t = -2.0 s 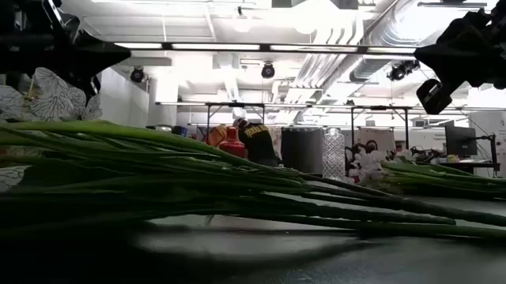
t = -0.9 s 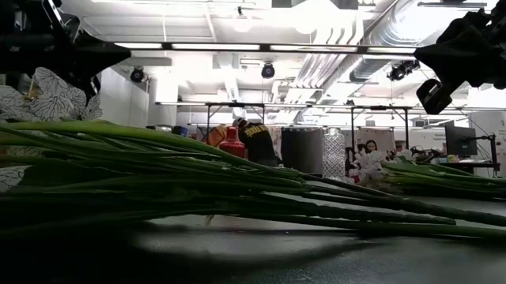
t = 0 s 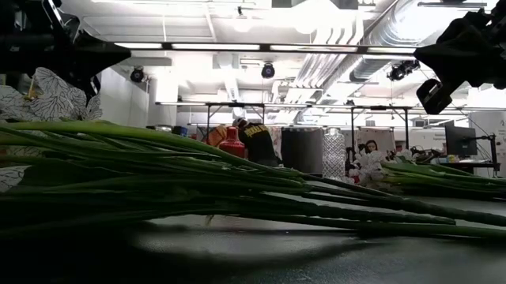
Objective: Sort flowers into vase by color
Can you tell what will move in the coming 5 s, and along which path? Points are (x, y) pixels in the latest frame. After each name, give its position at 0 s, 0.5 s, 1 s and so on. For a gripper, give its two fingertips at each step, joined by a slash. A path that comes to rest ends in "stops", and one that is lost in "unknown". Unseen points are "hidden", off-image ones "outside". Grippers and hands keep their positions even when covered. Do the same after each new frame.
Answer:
dark tulip: (439, 175) (439, 175) (439, 175) (439, 175) (439, 175) (439, 175) (436, 175) (432, 174) (430, 174) (428, 174) (425, 175)
white and red flower bunch: (427, 178) (427, 178) (427, 178) (427, 178) (427, 178) (427, 178) (425, 178) (423, 178) (421, 178) stops
right gripper: (414, 52)/(414, 55) (414, 52)/(414, 55) (400, 46)/(401, 49) (430, 13)/(448, 15) (445, 62)/(468, 62) (440, 146)/(454, 148) (439, 170)/(447, 172) (437, 178)/(444, 181) (426, 176)/(433, 178) (413, 172)/(421, 173) (403, 172)/(416, 173)

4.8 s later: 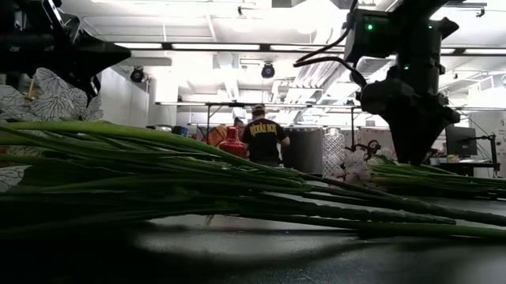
dark tulip: (427, 174) (423, 175) (411, 151) (410, 77) (374, 65) (338, 54) (336, 72) (334, 85) (330, 94) stops
white and red flower bunch: (417, 178) (416, 181) (413, 175) (406, 175) stops
right gripper: (405, 169)/(414, 170) (401, 177)/(419, 177) (402, 146)/(407, 146) (413, 80)/(417, 80) (375, 64)/(378, 65) (337, 49)/(339, 50) (334, 64)/(337, 65) (330, 73)/(333, 76) (335, 76)/(345, 81) (370, 66)/(386, 74) (379, 54)/(405, 65)

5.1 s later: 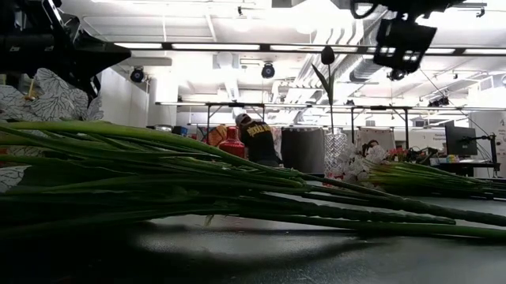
dark tulip: (245, 215) (245, 215) (245, 215) (245, 215) (245, 215) (248, 208) (249, 207) (250, 207) (251, 210) (254, 202) (265, 164)
white and red flower bunch: (150, 174) (150, 174) (150, 174) (134, 174) (144, 193) (153, 183) (154, 180) (157, 182) (162, 185) (163, 185) (168, 184)
right gripper: (379, 51)/(407, 63) (273, 87)/(315, 103) (150, 150)/(178, 158) (16, 99)/(36, 106) (88, 212)/(106, 217) (185, 129)/(195, 132) (173, 150)/(182, 152) (149, 165)/(162, 168) (168, 144)/(189, 151) (154, 133)/(176, 140) (192, 126)/(207, 131)

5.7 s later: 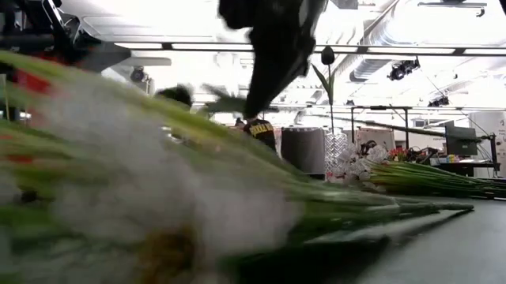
dark tulip: (281, 110) (331, 59) (348, 26) (351, 40) (348, 59) (343, 73) (339, 89) (339, 100) stops
right gripper: (245, 117)/(251, 118) (310, 46)/(314, 49) (346, 8)/(349, 10) (352, 33)/(354, 35) (349, 47)/(351, 49) (342, 58)/(345, 60) (336, 61)/(340, 65) (336, 63)/(347, 69) (342, 60)/(355, 70) (346, 47)/(358, 60) (306, 33)/(334, 45)

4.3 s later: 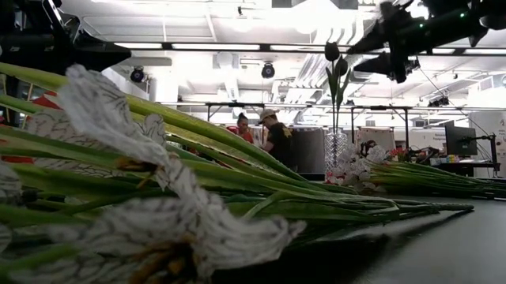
left gripper: (130, 51)/(130, 55) (130, 51)/(130, 55) (130, 51)/(130, 55) (130, 52)/(130, 55) (130, 53)/(130, 57) (130, 54)/(130, 58) (130, 55)/(130, 59) (130, 55)/(130, 59) (130, 42)/(130, 47) (126, 68)/(119, 71) (98, 129)/(82, 130)
right gripper: (346, 52)/(353, 69) (346, 39)/(364, 47) (235, 38)/(275, 56) (116, 86)/(155, 108) (117, 103)/(149, 120) (118, 120)/(142, 131) (130, 136)/(144, 142) (190, 144)/(197, 147) (303, 113)/(309, 114) (380, 107)/(385, 109) (404, 124)/(409, 126)

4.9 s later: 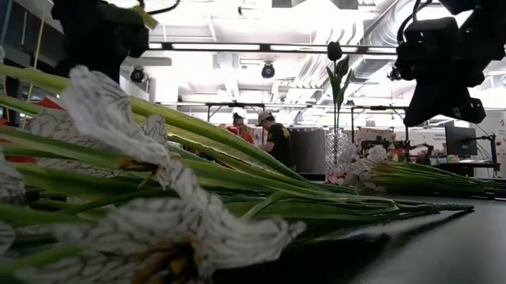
dark tulip: hidden hidden hidden hidden hidden (150, 130) hidden hidden hidden (266, 30) (294, 51)
left gripper: (99, 122)/(83, 122) (95, 158)/(79, 162) (119, 174)/(107, 177) (116, 177)/(108, 180) (116, 169)/(111, 171) (121, 143)/(116, 145) outside outside outside (261, 22)/(264, 25) (290, 44)/(293, 47)
right gripper: (405, 124)/(410, 126) (401, 122)/(406, 125) (392, 120)/(397, 122) (392, 120)/(397, 122) (392, 120)/(397, 122) (392, 120)/(397, 122) (386, 111)/(390, 114) (375, 97)/(378, 100) (360, 73)/(362, 76) (336, 19)/(336, 23) (331, 8)/(332, 12)

